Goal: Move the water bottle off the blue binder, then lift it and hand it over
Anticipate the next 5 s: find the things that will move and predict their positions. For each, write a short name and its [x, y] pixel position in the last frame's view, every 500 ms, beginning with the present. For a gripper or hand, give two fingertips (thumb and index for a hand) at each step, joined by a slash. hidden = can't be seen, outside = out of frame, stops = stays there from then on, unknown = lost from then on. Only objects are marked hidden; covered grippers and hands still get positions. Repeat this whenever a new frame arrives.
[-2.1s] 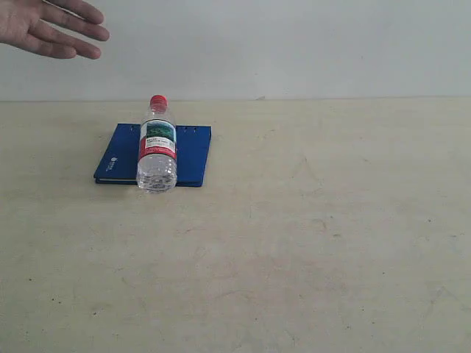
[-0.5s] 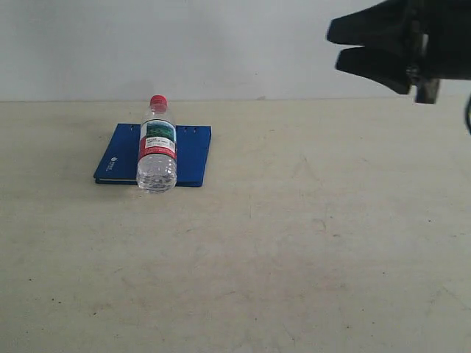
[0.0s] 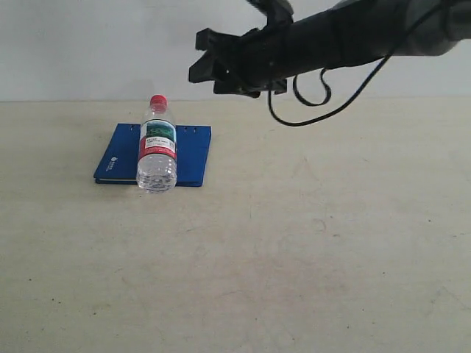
clear water bottle with red cap: [158, 146] [158, 146] [153, 147] [146, 151] [145, 157] [173, 129] [328, 119] [417, 114] [408, 118] [399, 124] [391, 132]
human hand: outside [85, 0]/[120, 0] outside outside outside outside outside [30, 0]/[63, 0] stops
robot's right gripper: [188, 75]/[211, 87] [164, 86]/[189, 93] [140, 110]/[171, 118] [132, 142]/[164, 148] [127, 158]/[156, 161] [154, 139]/[182, 126] [377, 101]/[420, 102] [383, 132]/[421, 126] [379, 134]/[416, 128] [372, 148]/[415, 141] [395, 141]/[395, 141]

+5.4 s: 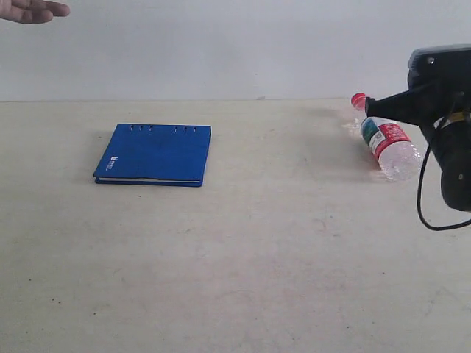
clear water bottle with red cap: [384, 138] [382, 140] [380, 142] [372, 106] [366, 43] [362, 79] [361, 67] [361, 66] [358, 68] [358, 68] hidden
human hand: [29, 0]/[62, 0] [28, 0]/[60, 0] [26, 0]/[58, 0] [16, 0]/[48, 1] [21, 0]/[53, 0] [19, 0]/[52, 2] [18, 0]/[50, 4] [21, 0]/[54, 6] [37, 0]/[72, 4] stops
robot's right gripper: [410, 74]/[410, 74] [345, 86]/[385, 84] [350, 118]/[386, 117] [350, 107]/[378, 107] [346, 36]/[377, 34] [342, 80]/[372, 74] [342, 68]/[380, 68] [331, 73]/[372, 70] [317, 17]/[362, 11] [299, 115]/[314, 115] [251, 225]/[256, 220]

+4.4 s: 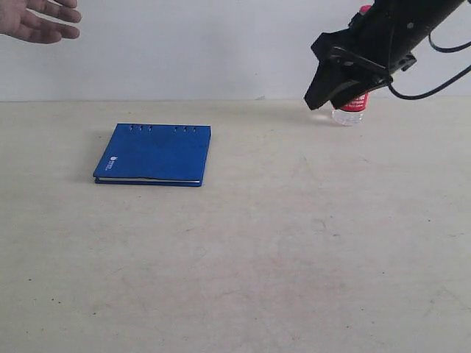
blue binder: [155, 154] [155, 154] [155, 154] [155, 154] [155, 154] [155, 154] [164, 154] [177, 148] [201, 120] [201, 133] [184, 139]
human hand: [38, 0]/[75, 3] [38, 0]/[74, 4] [48, 0]/[84, 2] [74, 0]/[110, 0] outside outside outside outside outside outside outside
robot's left gripper: outside outside outside outside [45, 183]/[49, 182] [49, 154]/[83, 145] [74, 146]/[103, 138] [104, 141]/[127, 130] [139, 98]/[140, 97] [120, 117]/[121, 117] [91, 117]/[92, 118]
robot's right gripper: [307, 103]/[330, 103] [252, 219]/[258, 215] [242, 243]/[273, 225] [234, 229]/[272, 219] [212, 197]/[239, 204] [188, 134]/[219, 145] [212, 142]/[237, 155] [206, 149]/[232, 162] [206, 153]/[231, 166] [244, 210]/[266, 203] [265, 205]/[280, 191]

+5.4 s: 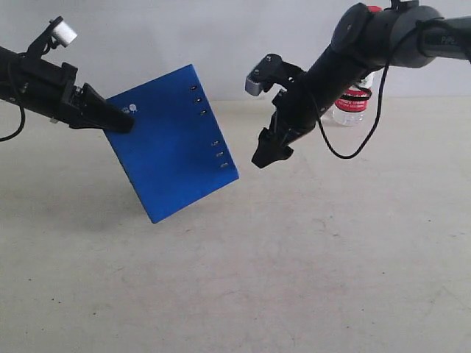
blue binder: [171, 143] [166, 152] [162, 159] [160, 161] [155, 166] [153, 164] [148, 164] [148, 170] [151, 169] [179, 151] [191, 79]
robot's left gripper: [91, 117]/[92, 118] [92, 114]/[93, 115] [92, 114]/[93, 114] [93, 113]/[93, 114] [93, 113]/[94, 113] [93, 113]/[94, 113] [93, 114]/[94, 115] [88, 91]/[97, 93] [38, 54]/[41, 55] outside outside
robot's right gripper: [255, 163]/[272, 136] [218, 170]/[235, 136] [228, 192]/[236, 175] [208, 143]/[225, 131] [204, 205]/[222, 183] [180, 179]/[198, 154] [154, 155]/[165, 142] [170, 166]/[175, 159] [177, 167]/[181, 161] [192, 157]/[196, 150] [218, 52]/[228, 39]

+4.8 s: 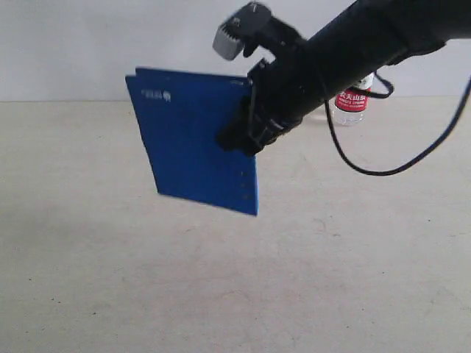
blue binder: [197, 140] [181, 18] [156, 16] [133, 44] [131, 57] [159, 50] [194, 39] [209, 31] [193, 28] [204, 12] [199, 2]
human hand: outside outside outside outside outside outside [144, 0]/[140, 11] [152, 0]/[146, 7] [137, 0]/[131, 6] outside outside
robot's right gripper: [218, 143]/[225, 133] [201, 8]/outside outside outside outside [426, 222]/[427, 222] [427, 348]/[428, 349] outside outside outside outside

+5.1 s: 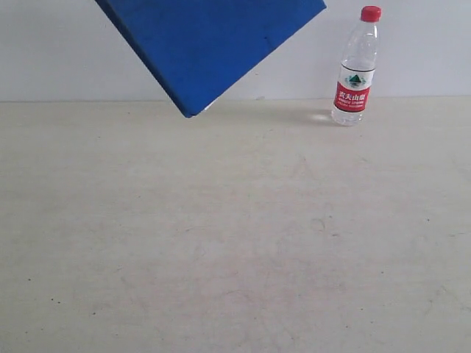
blue binder: [197, 0] [183, 7] [168, 24] [155, 47] [141, 70] [135, 59] [133, 46] [127, 54] [121, 44] [144, 56] [160, 68]
human hand: outside outside outside outside [104, 32]/[85, 63] [98, 16]/[84, 42] [93, 3]/[82, 29] [91, 6]/[77, 38] [82, 1]/[71, 29] [109, 8]/[94, 38] [130, 13]/[110, 48]

